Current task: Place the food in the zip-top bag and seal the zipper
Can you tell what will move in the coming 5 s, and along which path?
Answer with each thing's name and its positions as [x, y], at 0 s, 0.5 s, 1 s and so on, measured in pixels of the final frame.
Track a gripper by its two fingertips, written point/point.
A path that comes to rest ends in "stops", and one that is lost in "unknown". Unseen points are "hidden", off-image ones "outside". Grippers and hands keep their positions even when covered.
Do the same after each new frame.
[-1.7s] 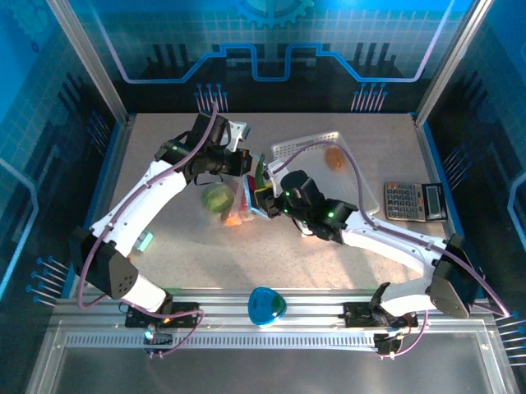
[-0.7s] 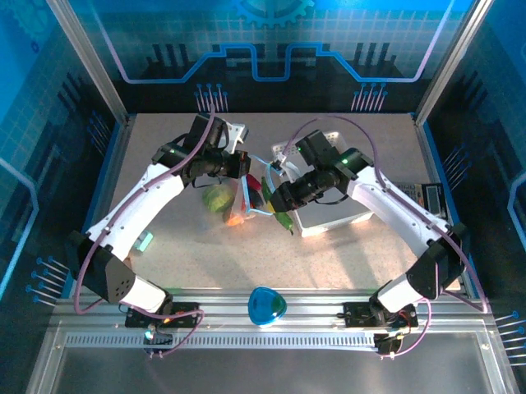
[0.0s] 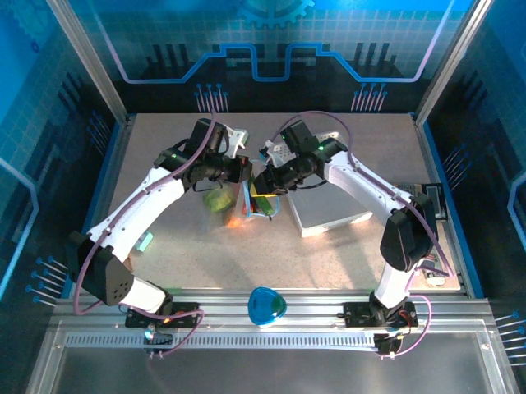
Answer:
brown potato: hidden hidden [334, 158] hidden hidden [334, 158] [334, 158] [334, 158] [334, 158] [333, 156] [325, 151]
robot's right gripper: [253, 195]/[257, 195] [251, 187]/[256, 188] [248, 191]/[260, 192] [280, 166]/[294, 163] [316, 159]/[336, 156] [320, 153]/[339, 150] [321, 159]/[339, 155] [318, 168]/[335, 165] [317, 165]/[334, 162] [316, 166]/[330, 163] [317, 166]/[328, 165]

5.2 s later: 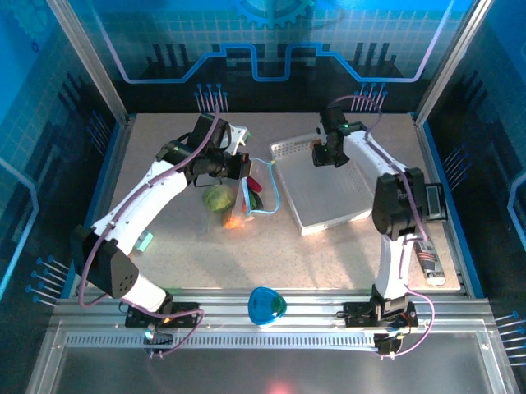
clear zip-top bag: [240, 194] [240, 194] [240, 194] [240, 194] [240, 194] [242, 194] [244, 195] [247, 196] stops
green cucumber: [251, 199] [251, 199] [251, 199] [251, 199] [250, 200] [249, 202] [247, 206] [245, 210] [249, 205] stops
brown potato: [320, 149] [293, 159] [275, 171] [256, 183] [257, 186] [258, 189] [257, 193] [256, 197] [260, 193] stops
green cabbage: [219, 198] [219, 198] [219, 198] [219, 198] [219, 198] [223, 200] [233, 206] [243, 213] hidden hidden hidden
orange fruit: [233, 219] [233, 219] [232, 220] [232, 220] [231, 220] [233, 222] [237, 227] [241, 231] stops
red pepper: [245, 205] [245, 205] [245, 205] [245, 205] [245, 206] [246, 208] [247, 212] [249, 216] [255, 212] stops
robot's left gripper: [249, 168]/[249, 168] [249, 169]/[249, 169] [249, 169]/[250, 169] [249, 167]/[249, 167] [248, 167]/[249, 167] [249, 167]/[249, 167] [256, 169]/[256, 169] [239, 161]/[239, 162] [244, 165]/[244, 165] stops
robot's right gripper: [318, 162]/[329, 161] [293, 176]/[302, 175] [263, 205]/[271, 203] [258, 198]/[270, 196] [255, 195]/[270, 193] [295, 170]/[307, 169] [298, 175]/[309, 171] [291, 184]/[297, 176] [285, 184]/[291, 171] [281, 179]/[286, 166] [276, 174]/[280, 164]

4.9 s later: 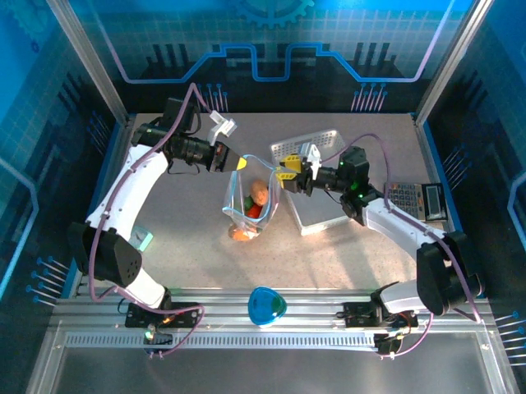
clear zip-top bag: [251, 196] [251, 196] [249, 194] [247, 193] [244, 191] [242, 188] [240, 192] [239, 200] stops
green cucumber: [249, 205] [249, 205] [251, 207] [253, 208] [254, 209] [257, 210] [259, 214] [261, 218] stops
red pepper: [254, 212] [254, 212] [253, 210] [252, 208] [251, 206] [248, 202] [247, 206] [249, 214] stops
robot's left gripper: [245, 164]/[245, 164] [245, 164]/[245, 164] [245, 163]/[245, 164] [242, 161]/[243, 162] [219, 150]/[222, 152] [194, 132]/[207, 137] [238, 138]/[250, 150] [245, 140]/[256, 154] [250, 148]/[258, 160] [254, 155]/[259, 164] [256, 159]/[257, 161]
robot's right gripper: [277, 175]/[281, 164] [274, 175]/[277, 165] [274, 175]/[276, 167] [275, 170]/[275, 169] [266, 159]/[266, 158] [265, 159]/[265, 159] [263, 162]/[263, 161] [258, 163]/[258, 163] stops

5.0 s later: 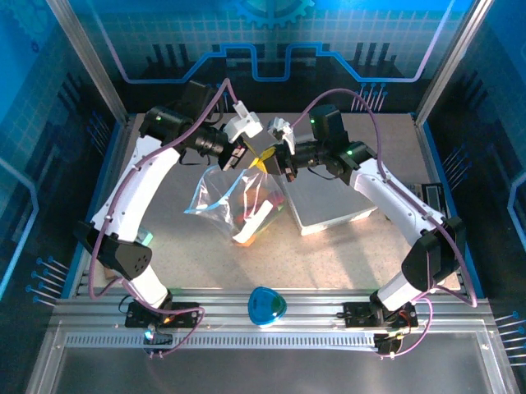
clear zip-top bag: [240, 202] [241, 201] [245, 198] [247, 194] [247, 189] [246, 183] [246, 179] [246, 176] [247, 175] [246, 175] [246, 180]
green cucumber: [261, 218] [261, 217] [262, 214] [262, 213] [261, 210] [258, 207] [257, 205] [257, 203] [256, 203] [256, 203] [260, 208]
brown potato: [254, 199] [254, 197] [255, 194] [256, 191] [257, 187] [256, 183] [256, 179] [256, 178] [256, 177] [257, 178] [259, 182]
green cabbage: [258, 218] [258, 217] [259, 215] [259, 213] [258, 210] [257, 207] [255, 205] [255, 203] [255, 203] [255, 203] [257, 208]
orange fruit: [245, 236] [246, 235] [248, 232] [247, 230] [244, 227] [240, 220] [237, 216] [236, 213] [236, 212] [236, 212] [239, 218]
purple sweet potato: [275, 199] [275, 198] [275, 194] [275, 192] [275, 190] [275, 189] [276, 188] [276, 188] [277, 188] [277, 188] [279, 192]
red pepper: [249, 215] [250, 213] [251, 209] [251, 207] [251, 203] [248, 198] [246, 195] [245, 192] [245, 191] [245, 192] [251, 196]
robot's left gripper: [256, 159]/[257, 161] [255, 158]/[257, 160] [254, 157]/[255, 159] [247, 160]/[248, 162] [236, 161]/[238, 162] [228, 159]/[229, 160] [219, 157]/[221, 158] [208, 158]/[210, 159] [199, 159]/[200, 160] [191, 163]/[193, 163] [187, 164]/[187, 164]
robot's right gripper: [257, 164]/[257, 164] [257, 162]/[258, 162] [263, 156]/[263, 156] [266, 153]/[266, 153] [269, 149]/[270, 149] [272, 147]/[272, 146] [276, 144]/[276, 143] stops

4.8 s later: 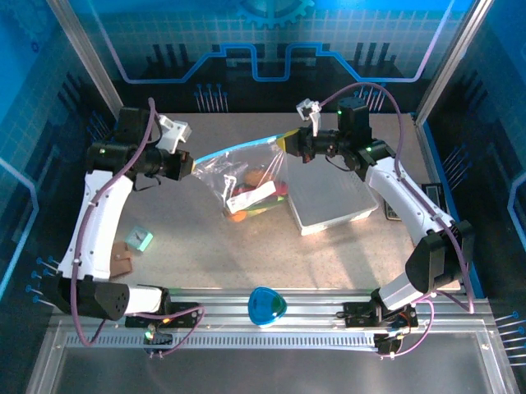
clear zip-top bag: [246, 176] [246, 187] [246, 198] [246, 201] [246, 199] [246, 196] [243, 194] [236, 199] [228, 204] [228, 195] [227, 190]
green cucumber: [256, 204] [264, 214] [272, 224] [274, 228] [273, 226] [272, 225] [267, 223] [254, 226] [238, 230] [231, 216] [231, 205]
brown potato: [257, 178] [261, 189] [265, 199] [266, 203] [265, 203] [263, 203] [260, 201] [251, 202] [239, 207] [234, 201] [231, 193]
green cabbage: [255, 204] [261, 216] [268, 228] [270, 232] [270, 231] [270, 229] [264, 228] [250, 230] [235, 235] [230, 230] [226, 221]
orange fruit: [237, 213] [242, 225] [247, 237] [248, 241] [247, 240] [246, 239] [240, 236] [224, 235] [208, 234] [205, 225] [204, 217]
purple sweet potato: [278, 189] [280, 197] [283, 205] [283, 207] [283, 206] [283, 205] [279, 204] [269, 210] [257, 217] [250, 204] [245, 194]
red pepper: [246, 192] [260, 202] [275, 213] [280, 216] [280, 215] [280, 214] [275, 212] [265, 218] [252, 225] [243, 213] [235, 203]
dark eggplant: [263, 199] [267, 207] [271, 216] [271, 219] [269, 218] [268, 218] [264, 217] [254, 220] [242, 224] [235, 208] [232, 196]
robot's left gripper: [190, 165]/[191, 165] [175, 160]/[175, 160] [171, 158]/[172, 158] [175, 165]/[185, 165] [175, 193]/[191, 191] [183, 195]/[195, 192] [194, 186]/[194, 186] [181, 174]/[181, 174] [183, 175]/[183, 175] [196, 153]/[196, 153] [203, 153]/[204, 153]
robot's right gripper: [278, 142]/[279, 141] [265, 157]/[265, 157] [264, 162]/[264, 162] [259, 156]/[260, 155] [262, 153]/[263, 153] [262, 152]/[262, 152] [262, 151]/[262, 151] [265, 164]/[265, 164] [259, 169]/[259, 169] [257, 150]/[258, 150] [256, 148]/[256, 148]

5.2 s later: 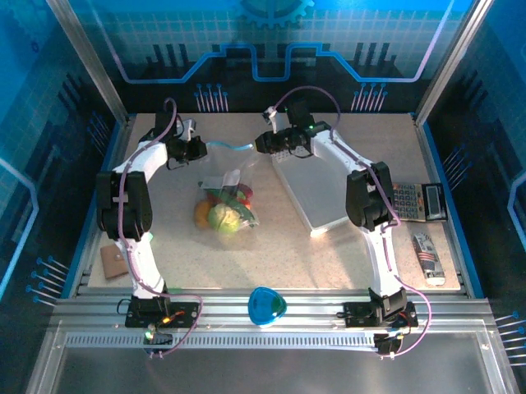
white plastic basket: [325, 181] [325, 181] [325, 181] [325, 181] [322, 183] [314, 185] [302, 188] [297, 189] stops
purple sweet potato: [243, 192] [245, 188] [247, 184] [249, 181] [249, 181] [247, 180] [243, 179] stops
red pepper: [233, 200] [225, 195] [224, 194] [224, 193] [222, 193] [220, 193] [217, 194] stops
robot's left gripper: [204, 152]/[205, 152] [194, 140]/[198, 139] [228, 168]/[228, 168] [242, 191]/[242, 191] [234, 180]/[235, 180] [215, 179]/[217, 179] [207, 183]/[210, 183] [187, 187]/[195, 186] [158, 195]/[187, 190] [163, 190]/[191, 186] [169, 186]/[197, 185]
robot's right gripper: [254, 147]/[258, 146] [259, 141]/[273, 137] [310, 129]/[330, 127] [353, 156]/[373, 158] [347, 168]/[365, 172] [338, 181]/[353, 186] [322, 187]/[337, 192] [342, 170]/[369, 171] [350, 179]/[379, 178] [348, 184]/[377, 184] [348, 201]/[376, 201]

